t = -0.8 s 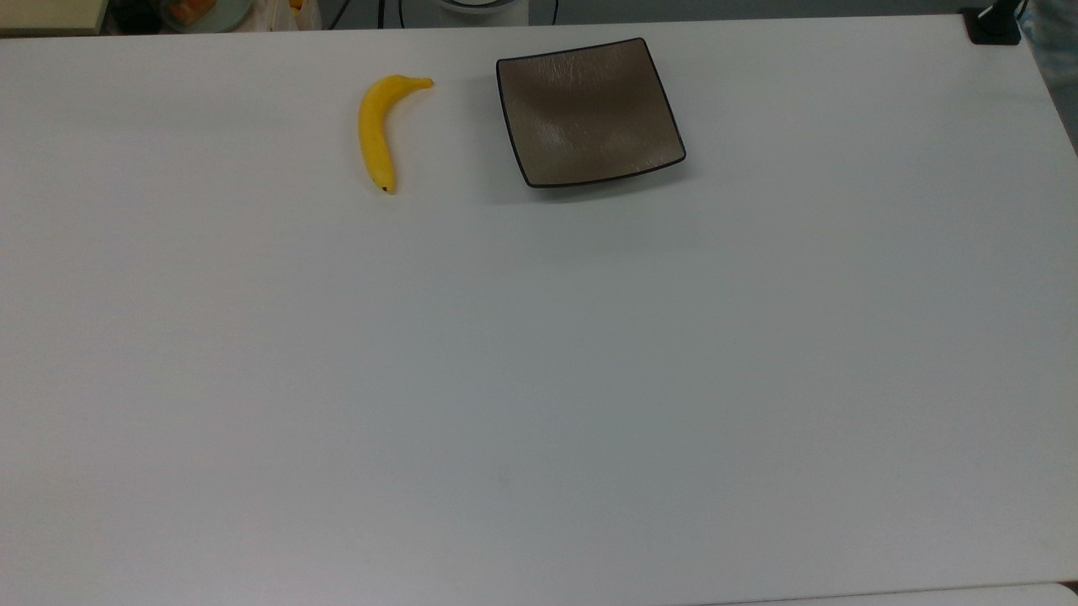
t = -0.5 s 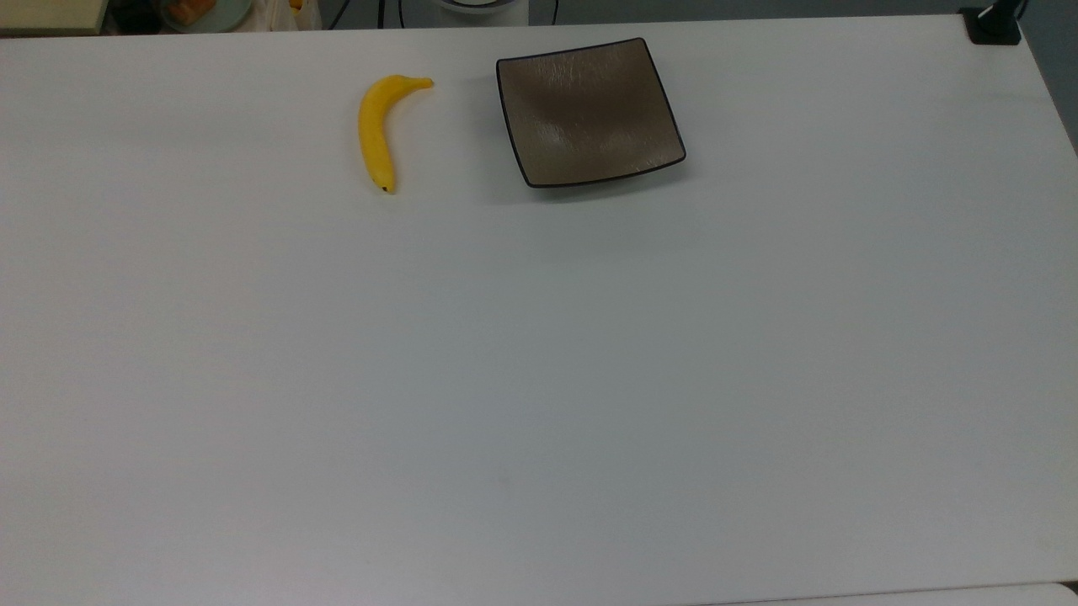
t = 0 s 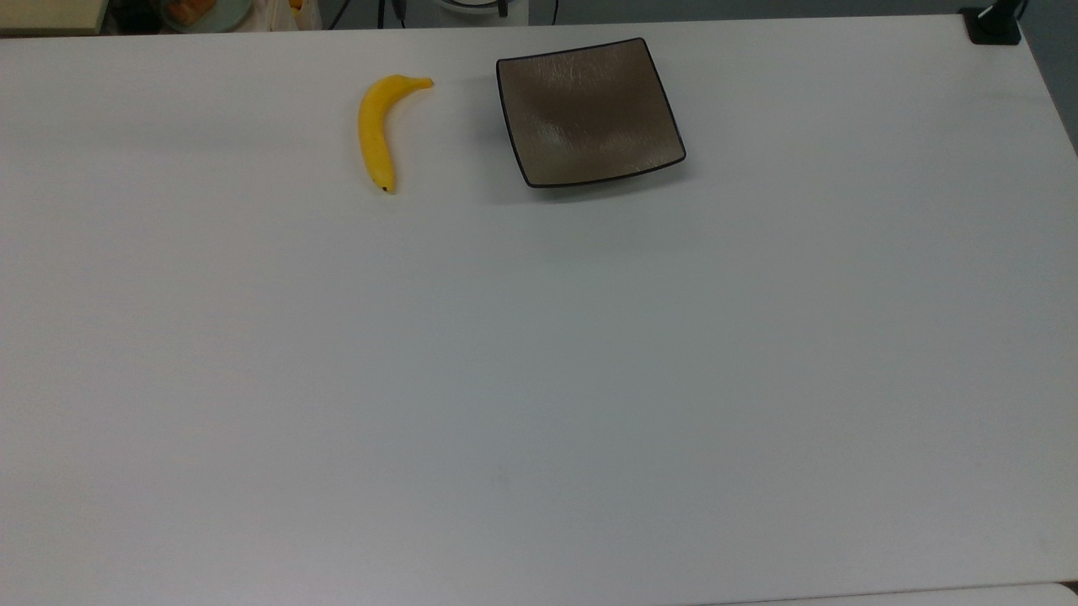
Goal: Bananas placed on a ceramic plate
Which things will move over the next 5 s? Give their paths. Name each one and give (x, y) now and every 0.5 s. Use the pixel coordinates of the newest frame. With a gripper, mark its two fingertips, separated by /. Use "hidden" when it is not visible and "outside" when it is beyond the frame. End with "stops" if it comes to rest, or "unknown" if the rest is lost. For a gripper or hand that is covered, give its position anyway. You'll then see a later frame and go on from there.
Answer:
yellow banana: (381, 125) (381, 125) (381, 125) (381, 125) (381, 125) (381, 125) (376, 123) (361, 98) (364, 36) (433, 12) (500, 19)
black two-finger gripper: (401, 22)/(504, 17) (389, 79)/(474, 81) (360, 105)/(436, 110) (332, 121)/(407, 125) (332, 131)/(397, 134) (342, 136)/(391, 137) (349, 136)/(383, 137) (337, 112)/(369, 113) (341, 51)/(377, 53) (408, 30)/(447, 29) (476, 38)/(515, 34)

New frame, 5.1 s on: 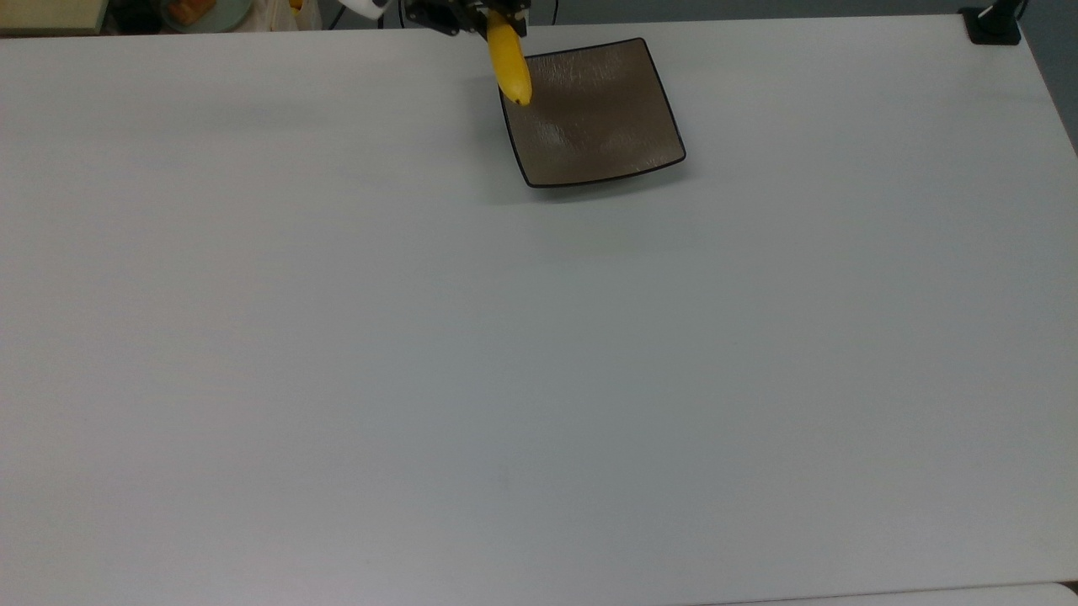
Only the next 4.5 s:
yellow banana: (510, 22) (549, 72) (574, 100) (589, 106) stops
black two-finger gripper: (487, 40)/(526, 35) (522, 91)/(559, 88) (547, 117)/(581, 115) (564, 121)/(597, 120) (567, 128)/(600, 126) (563, 129)/(606, 125) (550, 126)/(615, 118) (531, 72)/(620, 64) outside (401, 24)/(505, 19)

